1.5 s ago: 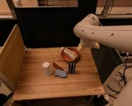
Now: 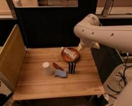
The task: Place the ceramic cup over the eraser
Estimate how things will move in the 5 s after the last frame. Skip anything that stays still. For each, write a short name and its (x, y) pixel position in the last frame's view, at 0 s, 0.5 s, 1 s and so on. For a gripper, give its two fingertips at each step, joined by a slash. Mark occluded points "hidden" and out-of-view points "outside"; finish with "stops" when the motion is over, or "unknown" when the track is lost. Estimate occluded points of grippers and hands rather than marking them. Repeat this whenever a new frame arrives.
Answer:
robot's right gripper: (80, 51)/(97, 48) (80, 51)/(97, 48) (68, 51)/(83, 44) (55, 57)/(68, 47) (47, 67)/(59, 55) (48, 67)/(59, 55) (47, 66)/(57, 54) (41, 69)/(50, 57) (39, 71)/(47, 59) (43, 67)/(51, 56) (44, 69)/(52, 58)

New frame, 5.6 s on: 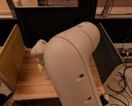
white cup: (47, 69) (46, 68) (46, 66) (45, 65) (57, 54) (71, 52) (76, 54) (77, 55) (78, 57) (77, 59) (74, 60)
robot's right gripper: (42, 71)/(50, 60) (42, 73)/(49, 64) (46, 68)/(47, 66) (45, 61)/(46, 61) (55, 50)/(56, 49) (71, 46)/(72, 46) (76, 50)/(77, 49) (76, 50)/(77, 50) (80, 52)/(81, 52) (75, 56)/(76, 55) (73, 57)/(74, 56)

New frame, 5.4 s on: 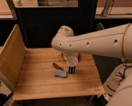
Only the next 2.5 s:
white cup: (72, 61) (74, 62) (73, 63) (71, 65) (71, 65) (72, 65)
robot's right gripper: (72, 57)/(73, 56) (74, 58)/(75, 57) (73, 59)/(74, 59) (72, 61)/(73, 61) (70, 62)/(74, 60) (66, 64)/(78, 58)

